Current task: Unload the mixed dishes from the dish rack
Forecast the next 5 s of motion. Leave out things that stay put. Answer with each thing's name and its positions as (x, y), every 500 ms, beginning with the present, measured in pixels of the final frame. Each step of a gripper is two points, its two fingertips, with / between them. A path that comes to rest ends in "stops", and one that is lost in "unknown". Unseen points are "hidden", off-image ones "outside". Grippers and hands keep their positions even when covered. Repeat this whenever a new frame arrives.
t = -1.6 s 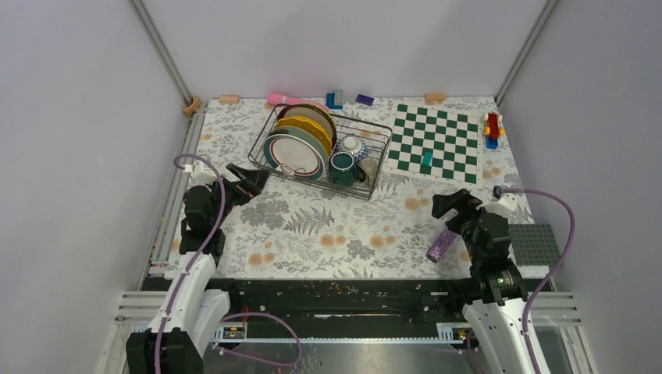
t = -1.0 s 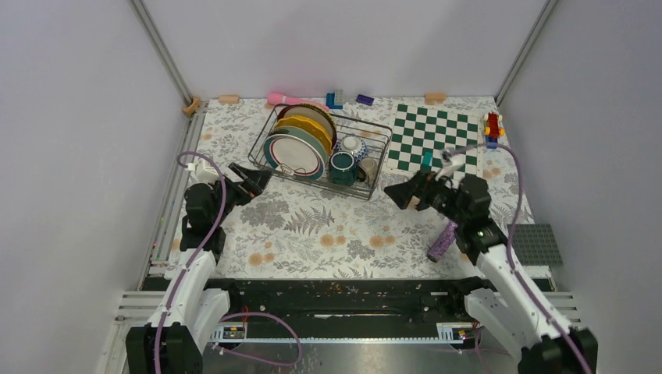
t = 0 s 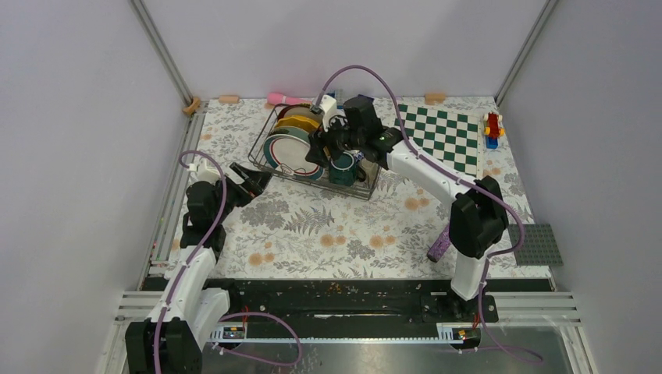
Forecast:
white plate with green and red rim: (294, 156) (293, 157) (293, 159) (293, 160) (294, 157) (291, 151) (300, 148) (316, 146) (351, 197) (365, 235) (374, 240)
robot's right gripper: (306, 159)/(318, 144) (300, 155)/(309, 143) (298, 157)/(305, 146) (300, 151)/(302, 147) (303, 147)/(304, 144) (299, 134)/(300, 132) (300, 128)/(301, 126) (333, 130)/(335, 128) (379, 192)/(380, 192) (391, 237)/(393, 237) (400, 239)/(402, 240)

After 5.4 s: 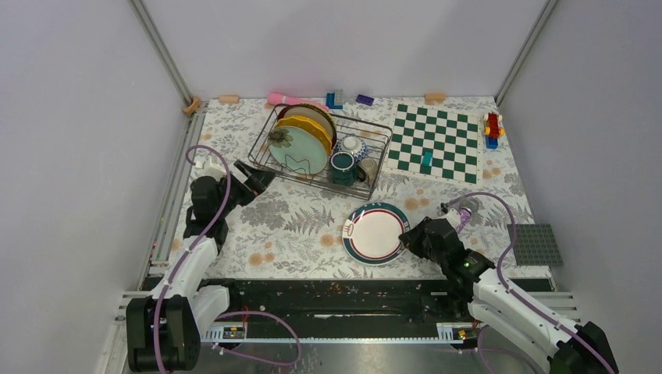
robot's left gripper: (259, 184)/(274, 172) (266, 183)/(280, 172) (268, 173)/(280, 163) (288, 88)/(305, 114) (290, 123)/(293, 154) (288, 118)/(289, 148) (292, 120)/(293, 147) (296, 130)/(296, 155) (293, 135)/(292, 153) (294, 135)/(293, 148) (291, 138)/(290, 144)
robot's right gripper: (401, 236)/(403, 238) (401, 237)/(411, 244) (396, 229)/(418, 238) (396, 226)/(420, 228) (396, 230)/(420, 228) (398, 231)/(423, 229) stops

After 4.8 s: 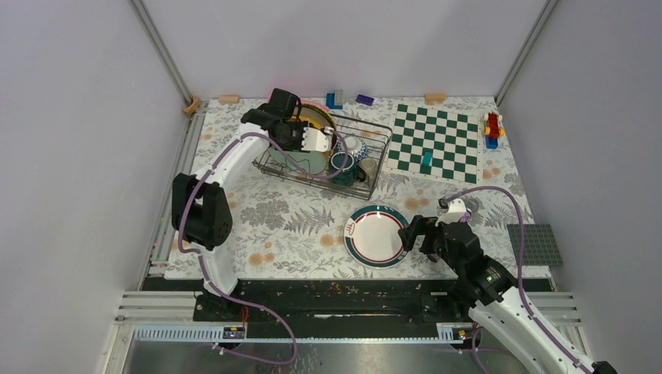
pale green plate with flower: (297, 158) (299, 157) (300, 153) (301, 149) hidden hidden (322, 161) (338, 100) (338, 142) (352, 183) (363, 190)
robot's left gripper: (293, 136)/(292, 145) (290, 138)/(289, 143) (288, 139)/(287, 143) (285, 133)/(284, 137) (288, 128)/(287, 133) (283, 131)/(282, 135) (294, 147)/(295, 153) (314, 106)/(318, 110) (322, 154)/(326, 154) (337, 195)/(339, 195) (349, 200)/(350, 199)
robot's right gripper: (400, 230)/(426, 229) (400, 230)/(426, 228) (400, 230)/(426, 229) (401, 230)/(427, 228) (401, 229)/(427, 227) (402, 229)/(428, 226) (402, 230)/(426, 226) (397, 233)/(419, 228) (393, 234)/(413, 229) (380, 217)/(396, 216) (382, 199)/(393, 202)

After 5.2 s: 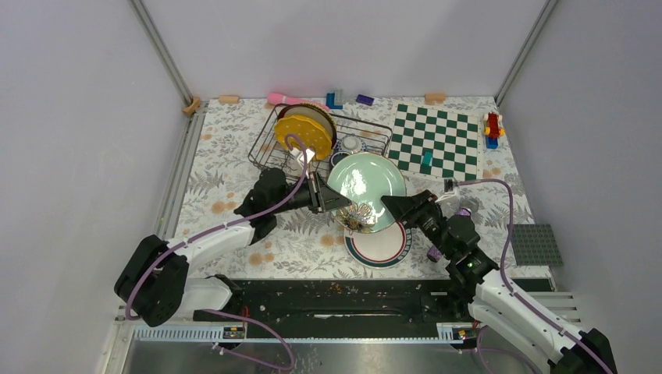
pale green plate with flower: (367, 192) (367, 197) (375, 207) (390, 216) (386, 223) (385, 231) (386, 232) (387, 234) stops
robot's left gripper: (350, 201)/(351, 201) (350, 197)/(358, 198) (324, 178)/(343, 182) (263, 171)/(292, 163) (260, 176)/(290, 168) (260, 176)/(290, 168) (262, 176)/(292, 168) (264, 175)/(293, 167) stops
robot's right gripper: (383, 196)/(389, 198) (385, 201)/(385, 201) (392, 209)/(393, 209) (409, 222)/(410, 223) (404, 232)/(405, 233) (403, 235)/(404, 236) (404, 236)/(405, 236) (402, 237)/(406, 241) (400, 236)/(411, 246) (400, 237)/(416, 247) (403, 239)/(422, 248)

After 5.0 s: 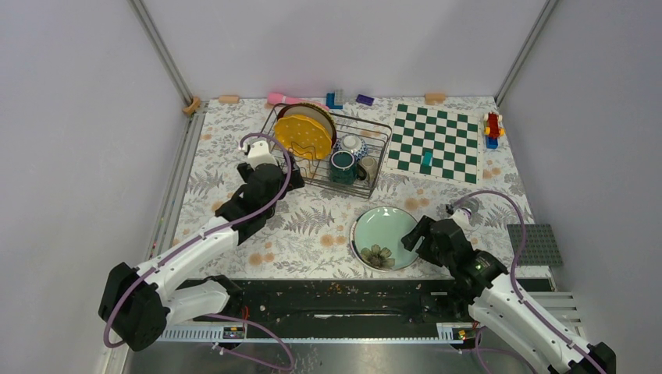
robot's left gripper: (267, 174)/(297, 167) (269, 174)/(299, 167) (282, 147)/(313, 152) (297, 102)/(308, 135) (289, 122)/(291, 153) (293, 113)/(294, 142) (297, 115)/(296, 143) (296, 116)/(295, 133) (295, 118)/(293, 131) (296, 127)/(295, 139) (297, 133)/(296, 139)
robot's right gripper: (403, 239)/(422, 249) (397, 235)/(420, 244) (399, 231)/(423, 237) (394, 233)/(419, 235) (396, 234)/(421, 235) (400, 231)/(426, 233) stops

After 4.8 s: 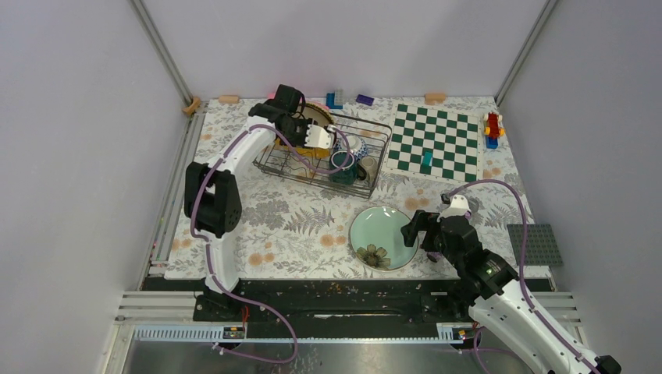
yellow polka-dot plate: (304, 147) (306, 147) (306, 144) hidden hidden (309, 140) (334, 119) (326, 174) (337, 193) (351, 205) (358, 205)
robot's left gripper: (298, 133)/(296, 142) (297, 134)/(296, 139) (294, 133)/(293, 138) (289, 124)/(288, 130) (288, 122)/(287, 128) (287, 129)/(287, 136) (315, 117)/(319, 122) (312, 172)/(316, 173) (326, 191)/(328, 192) (340, 202)/(341, 203) (348, 200)/(348, 201)
robot's right gripper: (402, 228)/(429, 230) (402, 227)/(429, 229) (403, 227)/(430, 228) (403, 226)/(429, 228) (404, 224)/(430, 225) (402, 225)/(427, 225) (401, 227)/(424, 226) (395, 228)/(414, 225) (379, 225)/(395, 222) (370, 222)/(384, 217) (374, 207)/(382, 205)

